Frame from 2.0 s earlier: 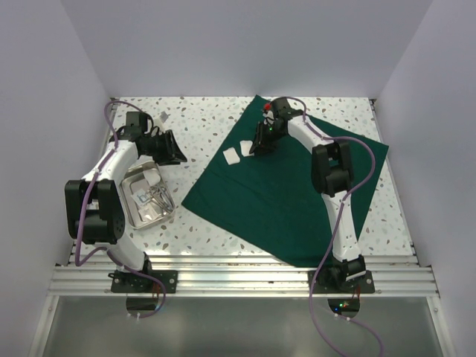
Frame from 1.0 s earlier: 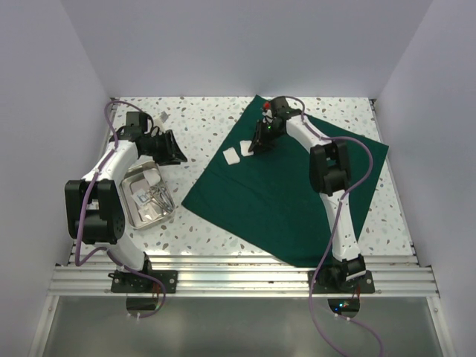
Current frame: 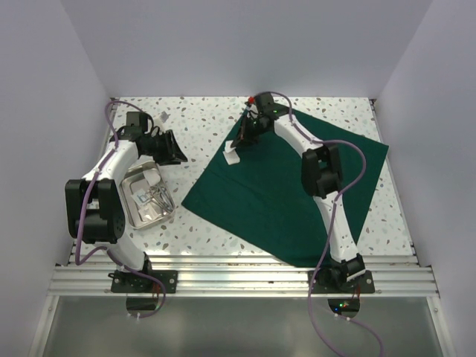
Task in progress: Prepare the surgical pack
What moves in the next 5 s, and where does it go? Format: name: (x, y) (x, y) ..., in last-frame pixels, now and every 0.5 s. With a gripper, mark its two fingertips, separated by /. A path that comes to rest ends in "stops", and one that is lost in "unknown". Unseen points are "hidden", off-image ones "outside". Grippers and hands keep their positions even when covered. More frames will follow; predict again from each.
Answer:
robot's right gripper: (232, 147)/(232, 147) (226, 151)/(226, 151) (232, 153)/(232, 153) (232, 154)/(232, 154) (229, 148)/(229, 148) (231, 154)/(231, 154) (233, 157)/(233, 157) (234, 160)/(238, 161) stops

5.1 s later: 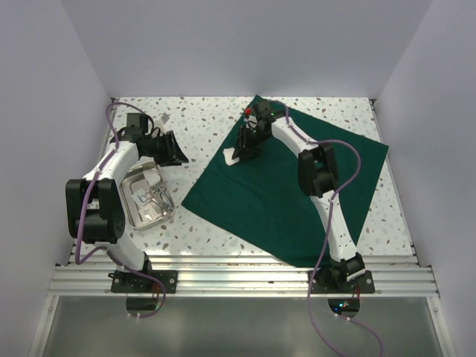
white gauze pad: (231, 155) (230, 155) (229, 155) (231, 153) (227, 140) (217, 156) (215, 158) (213, 163) (205, 170) (157, 181) (142, 195)
white gauze pad: (231, 156) (231, 156) (230, 156) (232, 154) (228, 140) (217, 157) (215, 159) (213, 164) (205, 171) (157, 182) (142, 196)
robot's left gripper: (182, 163)/(188, 160) (182, 163)/(188, 160) (187, 162)/(193, 159) (197, 165)/(202, 159) (209, 160)/(211, 149) (218, 162)/(218, 149) (218, 164)/(218, 150) (218, 158)/(218, 152) (212, 161)/(212, 161) (157, 174)/(157, 174) (141, 192)/(141, 192)
robot's right gripper: (233, 159)/(239, 161) (233, 159)/(237, 160) (233, 157)/(233, 157) (235, 154)/(235, 154) (232, 139)/(232, 140) (220, 155)/(220, 155) (218, 156)/(218, 156) (216, 161)/(217, 161) (218, 162)/(231, 168) (242, 176)/(257, 180) (240, 178)/(255, 181)

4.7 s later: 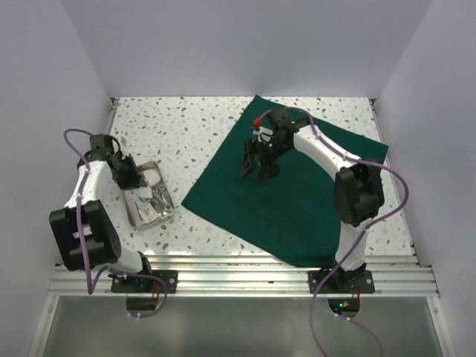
white gauze pad: (146, 193) (140, 197) (136, 199) (135, 199) (134, 199) (134, 199) (132, 200) (132, 196) (138, 183) (174, 172) (226, 165)
white gauze pad: (146, 193) (140, 197) (136, 199) (135, 199) (134, 199) (134, 199) (132, 200) (132, 196) (138, 183) (174, 172) (226, 165)
steel instrument tray: (147, 196) (147, 196) (147, 196) (147, 196) (146, 196) (145, 195) (144, 192) (145, 190) (151, 178) (188, 168) (242, 163)
robot's left gripper: (145, 185)/(145, 185) (141, 194)/(142, 193) (126, 193)/(139, 185) (105, 206)/(125, 190) (108, 212)/(123, 199) (117, 207)/(128, 197) (125, 204)/(126, 203) (125, 200)/(126, 199) (132, 183)/(133, 183) (166, 173)/(167, 172) (225, 168)/(226, 168)
robot's right gripper: (241, 177)/(256, 181) (239, 178)/(254, 182) (221, 183)/(237, 184) (176, 190)/(194, 184) (171, 197)/(184, 191) (167, 195)/(180, 189) (163, 197)/(171, 193) (169, 195)/(171, 194) (177, 184)/(178, 183) (210, 177)/(211, 176) (266, 176)/(267, 176)

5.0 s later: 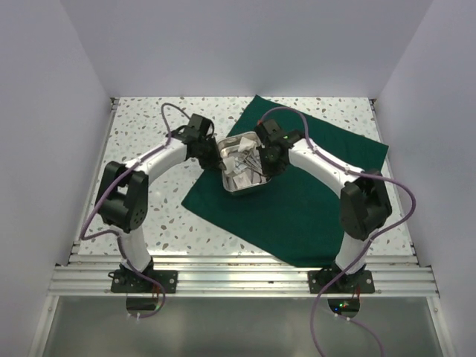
white gauze pad: (228, 165) (251, 167) (263, 166) (264, 166) (264, 168) (264, 169) (262, 170) (254, 174) (240, 176) (225, 174) (222, 172)
white gauze pad: (228, 165) (251, 167) (263, 166) (264, 166) (264, 168) (264, 169) (262, 170) (254, 174) (240, 176) (225, 174) (222, 172)
steel instrument tray: (244, 164) (267, 170) (278, 170) (280, 171) (280, 173) (280, 173) (278, 174) (271, 177) (256, 176) (241, 170) (237, 167)
green surgical drape: (289, 183) (289, 183) (289, 183) (289, 183) (289, 183) (289, 183) (287, 183) (277, 186) (260, 183) (248, 177) (247, 174)
robot's left gripper: (225, 168)/(226, 168) (253, 172)/(254, 172) (261, 173)/(262, 173) (260, 175)/(262, 175) (255, 183)/(267, 181) (223, 176)/(242, 173) (223, 191)/(226, 191) (216, 202)/(217, 201) (207, 230)/(208, 229) (202, 194)/(207, 192) (195, 151)/(200, 149)
robot's right gripper: (267, 176)/(267, 176) (293, 186)/(293, 186) (302, 187)/(302, 187) (301, 191)/(301, 191) (299, 189)/(309, 190) (303, 167)/(320, 170) (323, 183)/(323, 183) (313, 191)/(313, 191) (289, 181)/(289, 181) (266, 162)/(269, 162) (302, 158)/(311, 160)

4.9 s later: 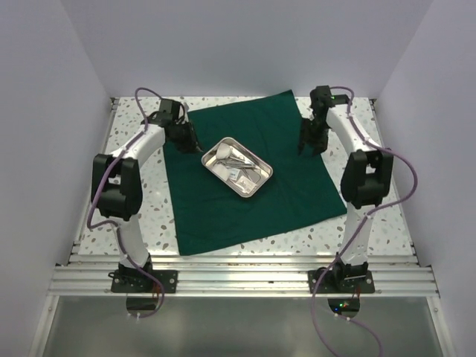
white gauze pad: (222, 172) (222, 172) (223, 176) (224, 178) (224, 178) (224, 178) (223, 178) (222, 180) stops
white gauze pad: (222, 172) (222, 172) (223, 176) (224, 178) (224, 178) (224, 178) (223, 178) (222, 180) stops
robot's left gripper: (197, 151)/(202, 150) (188, 160)/(193, 158) (186, 181)/(191, 178) (178, 177)/(194, 168) (192, 159)/(208, 155) (202, 166)/(213, 164) (206, 168)/(208, 168) (205, 171)/(207, 171) (206, 171)/(207, 170) (207, 171)/(209, 170) (206, 170)/(213, 169)
robot's right gripper: (299, 154)/(311, 156) (303, 190)/(303, 190) (308, 177)/(308, 177) (288, 162)/(304, 166) (259, 166)/(278, 172) (261, 176)/(275, 181) (265, 171)/(267, 172) stops

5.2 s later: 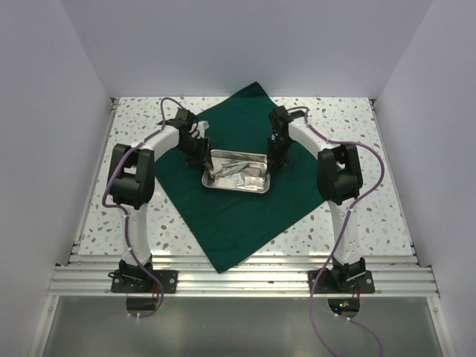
green surgical drape: (242, 174) (242, 174) (242, 174) (242, 174) (242, 174) (242, 174) (242, 174) (243, 169) (244, 160) (245, 153) (245, 151)
robot's left gripper: (204, 169)/(213, 168) (199, 165)/(212, 162) (182, 153)/(201, 150) (168, 152)/(190, 146) (157, 141)/(181, 133) (135, 157)/(157, 143) (134, 158)/(156, 143) (136, 163)/(158, 148) (144, 165)/(164, 150) (147, 168)/(166, 154) (146, 160)/(166, 146)
robot's right gripper: (268, 174)/(268, 174) (264, 176)/(272, 177) (267, 169)/(290, 170) (253, 202)/(275, 189) (224, 268)/(231, 252) (220, 279)/(224, 265) (219, 270)/(220, 265) (227, 230)/(227, 230) (233, 146)/(233, 146) (236, 136)/(236, 136) (241, 126)/(241, 126)

